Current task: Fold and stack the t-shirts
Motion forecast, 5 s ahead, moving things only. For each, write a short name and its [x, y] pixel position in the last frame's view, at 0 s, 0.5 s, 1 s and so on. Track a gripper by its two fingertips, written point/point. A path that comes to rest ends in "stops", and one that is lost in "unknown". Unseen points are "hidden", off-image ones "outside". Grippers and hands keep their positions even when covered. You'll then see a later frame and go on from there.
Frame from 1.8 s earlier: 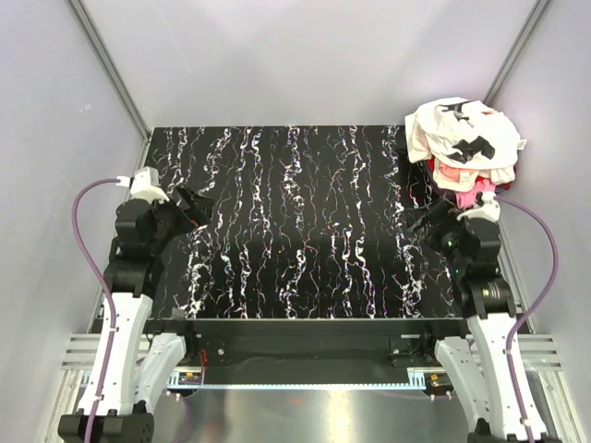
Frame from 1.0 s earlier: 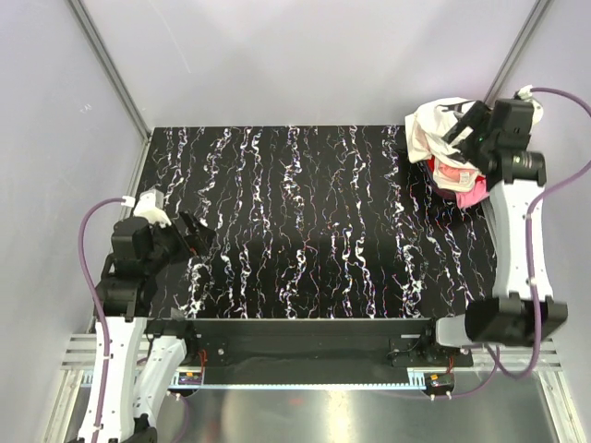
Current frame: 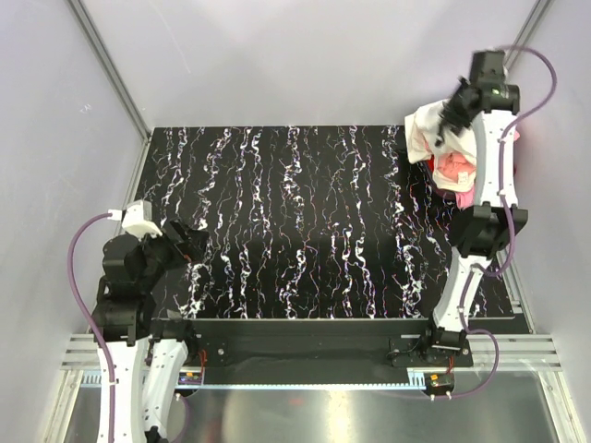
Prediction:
white t-shirt with robot arm print: [461, 131] [306, 195] [288, 305] [288, 306] [288, 306] [288, 306] [288, 306] [307, 301] [327, 295] stops
robot's left gripper: [178, 240]/[207, 232] [179, 240]/[208, 232] [190, 247]/[220, 239] [189, 256]/[218, 248] [190, 252]/[220, 245] [189, 250]/[219, 242] [190, 250]/[219, 242] [192, 251]/[221, 243] [211, 253]/[234, 246] [234, 286]/[255, 281] [233, 299]/[255, 291]
robot's right gripper: [443, 119]/[443, 119] [425, 76]/[456, 93] [352, 224]/[382, 234] [274, 336]/[302, 326] [245, 344]/[264, 333] [260, 344]/[268, 339] [274, 335]/[274, 335] [374, 245]/[374, 245] [450, 210]/[450, 210] [443, 211]/[443, 211] [436, 214]/[436, 214]

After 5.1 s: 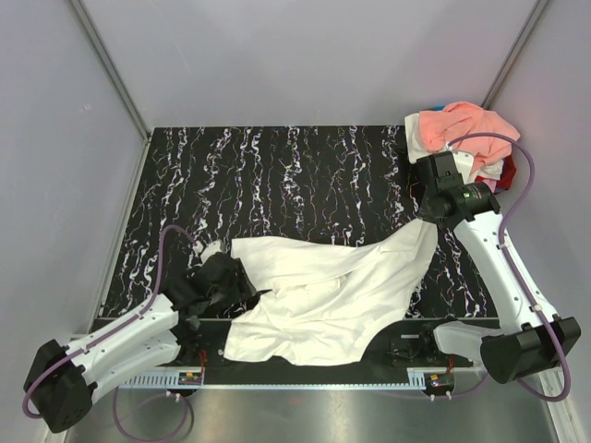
white t-shirt with robot arm print: [330, 295] [330, 295] [330, 295] [329, 295] [302, 252] [300, 274] [313, 255] [332, 218] [339, 210] stops
robot's left gripper: [234, 297]/[254, 289] [236, 293]/[254, 286] [242, 288]/[249, 285] [236, 256]/[236, 256] [148, 198]/[148, 198] [35, 215]/[35, 215] [183, 120]/[183, 120] [181, 168]/[208, 154] [214, 228]/[242, 219] [236, 239]/[255, 234] [247, 233]/[257, 229]
robot's right gripper: [435, 215]/[435, 215] [432, 217]/[432, 217] [431, 219]/[431, 219] [427, 214]/[427, 214] [480, 176]/[480, 176] outside [407, 86]/[407, 86] [358, 129]/[388, 131] [363, 178]/[392, 185] [368, 220]/[396, 231] [368, 231]/[394, 242]

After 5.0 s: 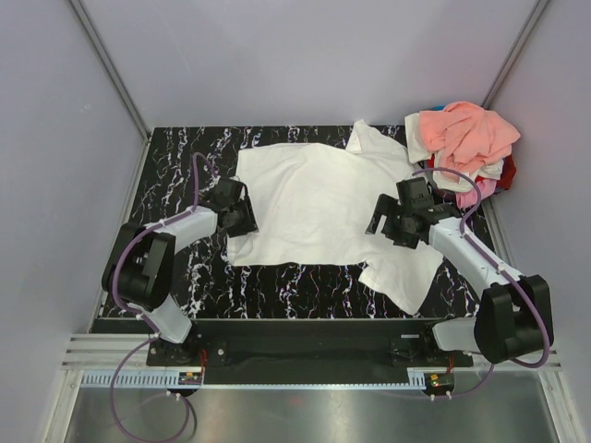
robot's left gripper: [247, 232]/[257, 229] [253, 232]/[256, 231] [253, 232]/[253, 232] [243, 235]/[256, 231] [248, 236]/[257, 233] [248, 236]/[259, 232] [249, 236]/[260, 232] [253, 232]/[263, 229] [251, 230]/[261, 228] [254, 226]/[254, 226] [240, 217]/[240, 217]
robot's right gripper: [368, 232]/[393, 242] [366, 234]/[391, 244] [366, 243]/[391, 252] [363, 245]/[388, 255] stops

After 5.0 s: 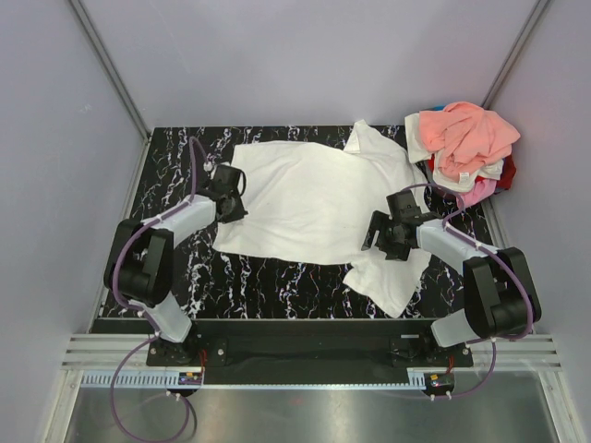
white t-shirt with robot arm print: [331, 209] [329, 209] [329, 209] [329, 209] [329, 209] [329, 209] [329, 209] [329, 209] [328, 209] [314, 203] [326, 235]
robot's left gripper: [238, 217]/[238, 216] [210, 222]/[218, 219] [201, 257]/[216, 248] [206, 259]/[220, 251] [213, 251]/[215, 250] [214, 247]/[214, 247] [214, 247]/[214, 247] [214, 247]/[214, 247] [213, 245]/[213, 245] [191, 204]/[191, 204] [115, 175]/[115, 175]
robot's right gripper: [363, 248]/[386, 257] [363, 248]/[386, 257] [363, 248]/[385, 256] [362, 248]/[384, 257] [362, 248]/[384, 256] [380, 252]/[405, 272] [377, 302]/[398, 319] [391, 302]/[393, 303] [389, 297]/[389, 297] [416, 223]/[416, 223] [572, 192]/[572, 192]

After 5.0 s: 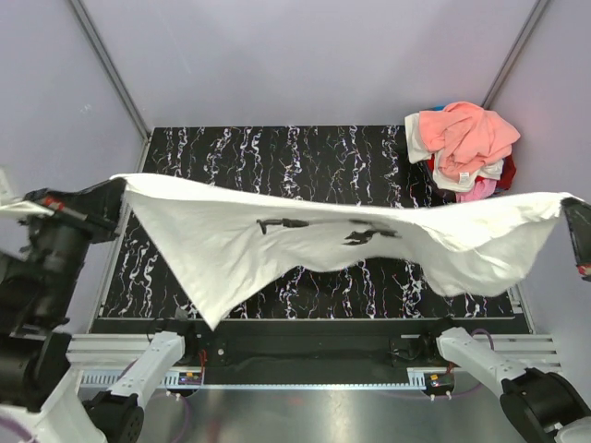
white t-shirt with robot arm print: [327, 235] [311, 235] [297, 230] [293, 232] [292, 233] [297, 234] [313, 239] stops
robot's left gripper: [120, 175]/[120, 175] [122, 131]/[122, 131] [174, 187]/[194, 178] [168, 188]/[197, 174] [196, 234]/[220, 221] [203, 240]/[226, 227] [200, 248]/[224, 234] [187, 239]/[215, 229] stops
robot's right gripper: [565, 192]/[565, 192] [516, 79]/[516, 79] [360, 140]/[385, 149] [362, 139]/[388, 152] [335, 195]/[358, 207] [351, 213]/[370, 229] [388, 233]/[407, 255] [386, 167]/[404, 185] [360, 149]/[375, 163] [348, 154]/[363, 167] [314, 130]/[326, 145]

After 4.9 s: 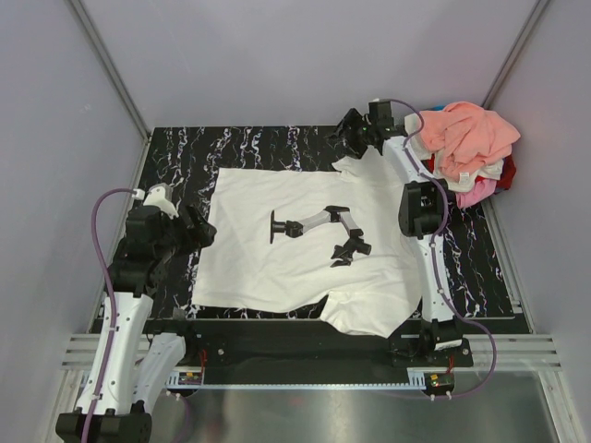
white t-shirt with robot arm print: [316, 240] [316, 240] [316, 240] [316, 240] [308, 227] [301, 219] stops
robot's left gripper: [187, 237]/[215, 229] [187, 238]/[214, 229] [208, 228]/[232, 218] [225, 208]/[246, 199] [223, 191]/[243, 184] [197, 187]/[217, 178] [174, 164]/[199, 150] [188, 285]/[208, 266] [186, 280]/[197, 264] [181, 277]/[190, 265] [183, 263]/[183, 263]
robot's right gripper: [326, 138]/[340, 153] [324, 135]/[341, 150] [368, 182]/[394, 191] [362, 196]/[387, 201] [353, 182]/[377, 186] [339, 159]/[361, 167] [343, 143]/[368, 151] [345, 219]/[375, 227] [350, 245]/[379, 254] [349, 250]/[378, 258] [352, 254]/[382, 263]

